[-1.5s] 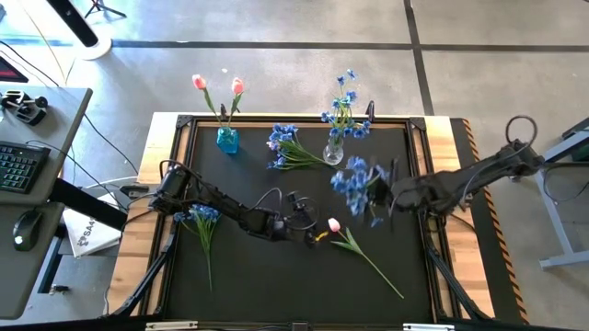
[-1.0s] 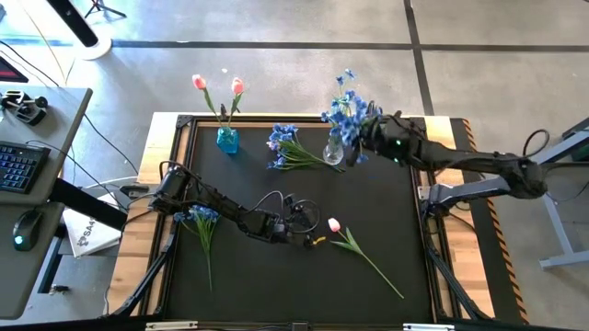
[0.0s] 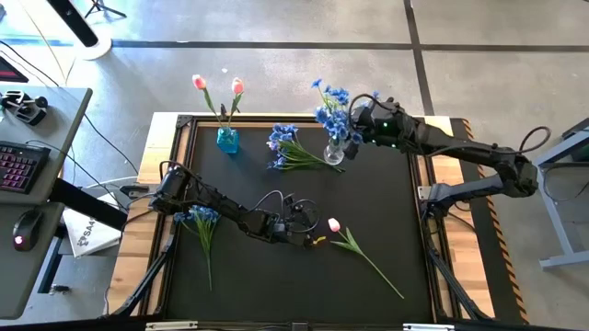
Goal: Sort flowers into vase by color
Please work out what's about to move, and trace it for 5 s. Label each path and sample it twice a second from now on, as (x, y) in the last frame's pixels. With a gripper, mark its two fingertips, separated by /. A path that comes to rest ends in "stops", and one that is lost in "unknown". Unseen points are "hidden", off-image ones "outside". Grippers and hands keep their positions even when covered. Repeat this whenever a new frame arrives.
pink tulip: (358, 251) (358, 251) (358, 251) (358, 251) (358, 251) (358, 251) (358, 251) (349, 244) (332, 230) (327, 226) (323, 228)
left gripper: (320, 218)/(324, 239) (320, 218)/(324, 239) (320, 218)/(324, 239) (320, 218)/(323, 239) (309, 217)/(313, 238) (279, 221)/(283, 241) (283, 228)/(288, 249) (295, 230)/(299, 251) (295, 233)/(295, 252) (308, 233)/(304, 250) (322, 225)/(321, 243)
right gripper: (338, 133)/(338, 137) (339, 132)/(339, 136) (339, 131)/(339, 135) (350, 118)/(348, 136) (364, 131)/(360, 150) (357, 207)/(354, 229) (355, 239)/(357, 254) (343, 237)/(345, 244) (331, 229)/(331, 233) (327, 226)/(327, 230) (327, 226)/(327, 230)

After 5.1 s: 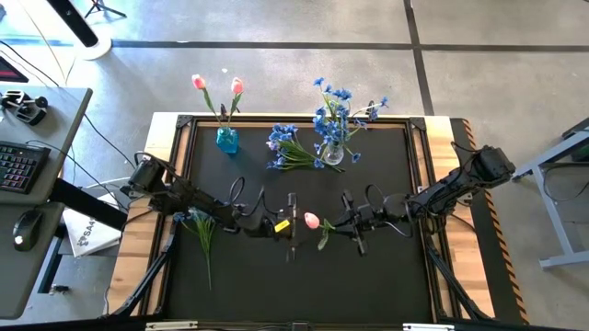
pink tulip: (322, 228) (319, 229) (316, 231) (291, 210) (233, 155) (222, 137) (210, 119) (213, 113) (213, 111) (209, 109) (207, 108)
left gripper: (325, 223)/(325, 242) (321, 226)/(321, 239) (317, 229)/(318, 236) (292, 213)/(294, 217) (237, 170)/(239, 173) (229, 153)/(231, 156) (221, 136)/(223, 139) (225, 131)/(227, 134) (223, 128)/(226, 131) (218, 126)/(221, 129) (215, 125)/(218, 128)
right gripper: (327, 226)/(327, 230) (326, 225)/(327, 230) (325, 223)/(327, 231) (327, 221)/(331, 231) stops

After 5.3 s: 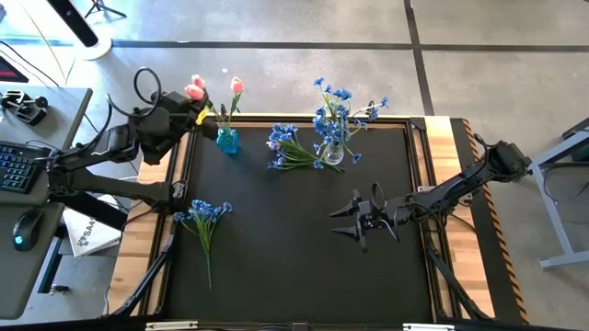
pink tulip: (205, 108) (211, 114) (219, 118) (224, 126) stops
blue flower bunch: (295, 151) (295, 151) (295, 151) (295, 151) (295, 151) (295, 151) (295, 151) (295, 153) (293, 162) (280, 184) (278, 188)
pink tulip: (298, 155) (298, 155) (298, 155) (298, 155) (298, 155) (298, 155) (298, 155) (298, 157) (295, 167) (285, 188) (283, 195)
left gripper: (214, 124)/(216, 127) (220, 129)/(223, 132) (222, 124)/(226, 131) (216, 114)/(221, 130) (230, 143)/(236, 159) (251, 197)/(253, 215) (255, 220)/(261, 236) (255, 219)/(263, 232) stops
right gripper: (329, 216)/(330, 231) (329, 216)/(330, 231) (329, 215)/(331, 230) (330, 214)/(331, 229) (338, 201)/(337, 216) (341, 177)/(338, 190) (334, 166)/(331, 174) (331, 170)/(330, 174) (328, 186)/(327, 190) (325, 205)/(324, 209) (315, 203)/(313, 214)

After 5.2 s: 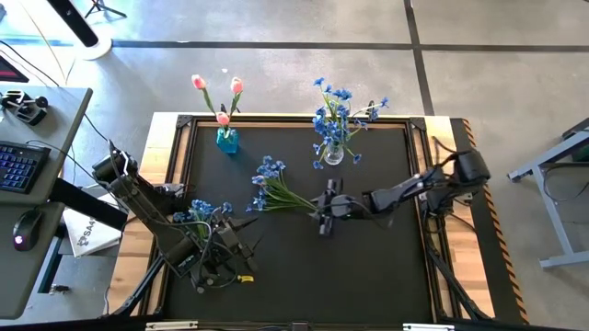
blue flower bunch: (278, 188) (278, 188) (297, 187) (316, 186) (331, 186) (328, 185) (318, 192) (329, 205) (360, 213) (361, 225) (362, 226)
left gripper: (259, 217)/(263, 235) (260, 218)/(265, 234) (261, 219)/(265, 236) (261, 220)/(266, 238) (262, 221)/(267, 238) (263, 219)/(269, 234) (265, 218)/(268, 237) (274, 223)/(277, 242) (305, 224)/(308, 243) (335, 225)/(335, 244) (339, 234)/(339, 239)
right gripper: (310, 200)/(308, 215) (300, 200)/(299, 208) (319, 201)/(318, 208) (337, 203)/(337, 208) (351, 203)/(350, 209) (343, 198)/(342, 208) (331, 206)/(330, 211) (337, 216)/(337, 219) (357, 221)/(357, 225) (358, 227)/(358, 231) (359, 228)/(359, 232)

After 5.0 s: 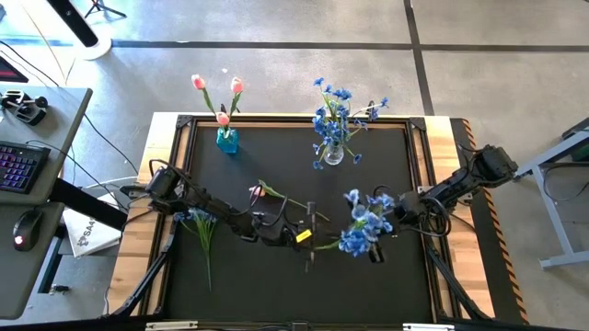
blue flower bunch: (362, 226) (356, 231) (351, 224) (351, 215) (354, 217) (366, 206) (379, 164) (361, 141) (345, 130) (331, 128) (331, 129)
left gripper: (339, 234)/(339, 239) (322, 226)/(323, 230) (317, 222)/(319, 226) (317, 216)/(319, 220) (318, 217)/(320, 221) (315, 212)/(318, 217) (305, 210)/(309, 219) stops
right gripper: (359, 228)/(359, 232) (348, 211)/(350, 228) (350, 199)/(352, 218) (352, 210)/(353, 229) (350, 221)/(352, 233) (362, 214)/(362, 218) (373, 178)/(373, 182) (356, 158)/(356, 162) (343, 147)/(343, 151) (332, 143)/(332, 147) (334, 143)/(334, 147)

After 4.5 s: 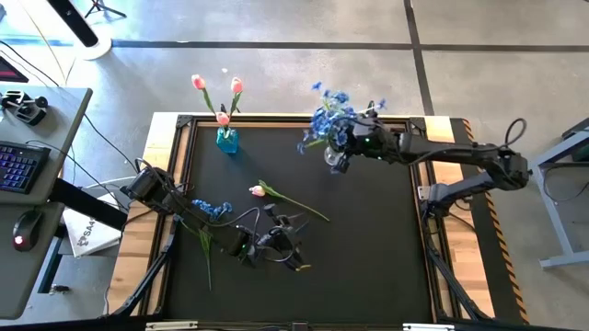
blue flower bunch: (331, 128) (331, 129) (331, 131) (330, 134) (329, 134) (335, 140) stops
pink tulip: (283, 197) (283, 197) (283, 197) (283, 197) (283, 197) (283, 197) (283, 197) (283, 197) (283, 197) (280, 199) (271, 208)
left gripper: (305, 212)/(310, 220) (305, 213)/(310, 220) (305, 214)/(310, 221) (304, 215)/(309, 222) (304, 215)/(308, 224) (304, 215)/(308, 225) (300, 214)/(304, 225) (294, 213)/(297, 226) (275, 216)/(279, 230) (257, 219)/(262, 233) (256, 219)/(262, 232)
right gripper: (332, 143)/(332, 147) (334, 143)/(334, 147) (336, 143)/(336, 147) (335, 143)/(335, 147) (332, 143)/(332, 147) (346, 131)/(343, 146) (359, 145)/(354, 159) (363, 172)/(358, 184) (341, 193)/(338, 205) (314, 208)/(312, 220) (294, 213)/(293, 221)

